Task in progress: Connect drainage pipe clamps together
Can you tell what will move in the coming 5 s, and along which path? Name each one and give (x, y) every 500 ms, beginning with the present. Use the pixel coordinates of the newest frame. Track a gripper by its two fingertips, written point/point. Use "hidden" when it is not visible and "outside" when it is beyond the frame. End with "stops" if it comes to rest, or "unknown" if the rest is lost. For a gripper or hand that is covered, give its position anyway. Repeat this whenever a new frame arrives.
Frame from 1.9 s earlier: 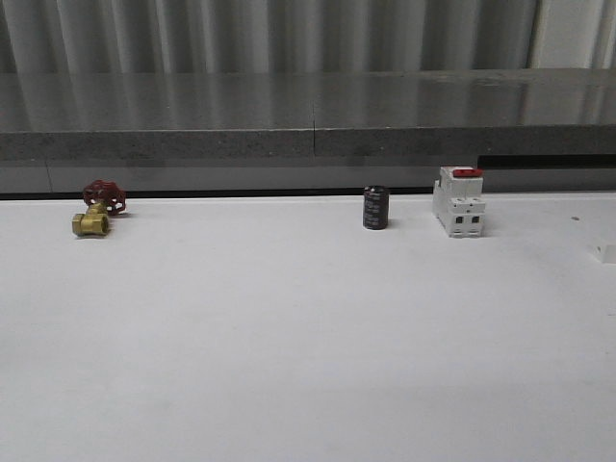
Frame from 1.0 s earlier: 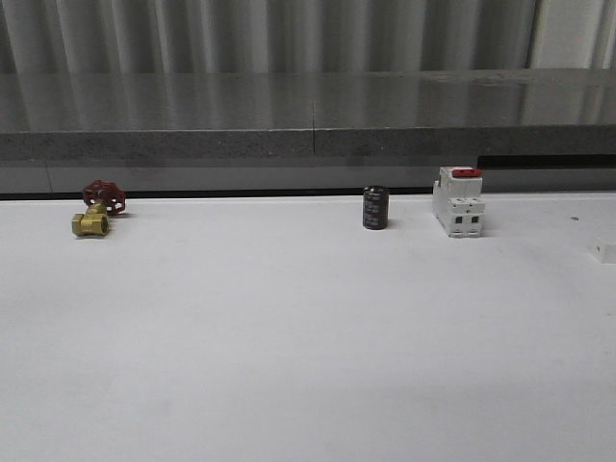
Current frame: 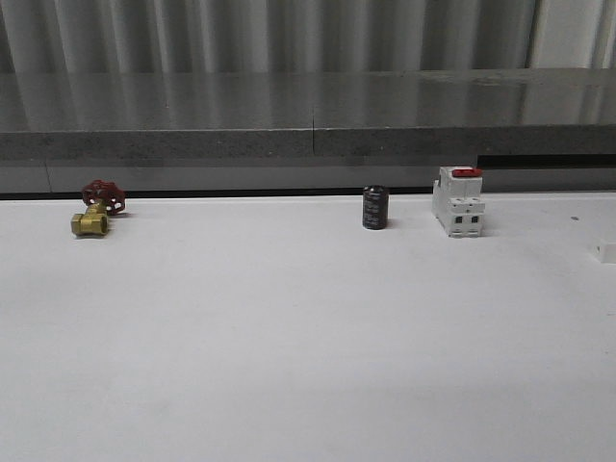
white half-ring pipe clamp: hidden hidden hidden hidden hidden hidden (21, 204) (139, 256) (208, 293) (208, 303) (208, 303)
robot's left gripper: outside outside outside outside outside outside outside (140, 285)/(156, 284) (180, 303)/(196, 302) (160, 293)/(215, 292) (31, 178)/(97, 173)

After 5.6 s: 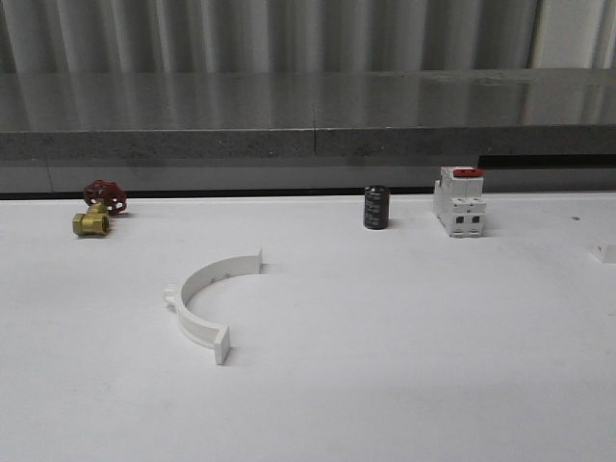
white half-ring pipe clamp: (606, 251) (606, 251) (606, 251) (606, 251) (606, 251) (606, 251) (606, 251) (542, 252) (461, 254) (388, 259) (345, 277)
robot's right gripper: outside outside outside outside outside outside outside outside (505, 222)/(530, 226) (403, 260)/(428, 261) (335, 289)/(358, 289)

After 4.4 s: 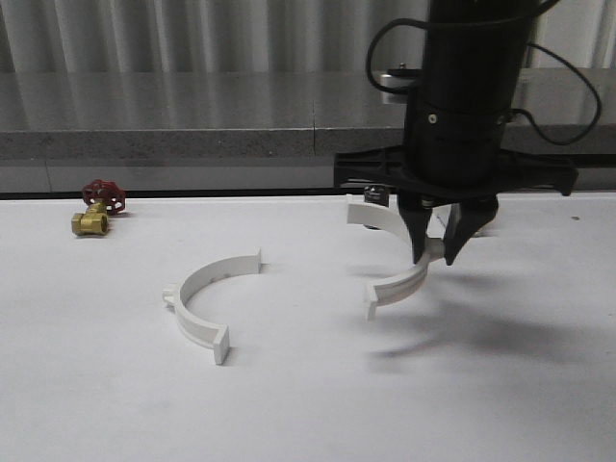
white half-ring pipe clamp: (397, 255) (354, 273) (311, 291) (296, 298) (287, 301) (279, 305) stops
robot's right gripper: (419, 260)/(444, 262) (337, 275)/(360, 276) (325, 293)/(348, 295) (318, 309)/(340, 311) (302, 307)/(327, 311) (292, 286)/(330, 291) (347, 118)/(386, 116) (595, 24)/outside outside outside outside

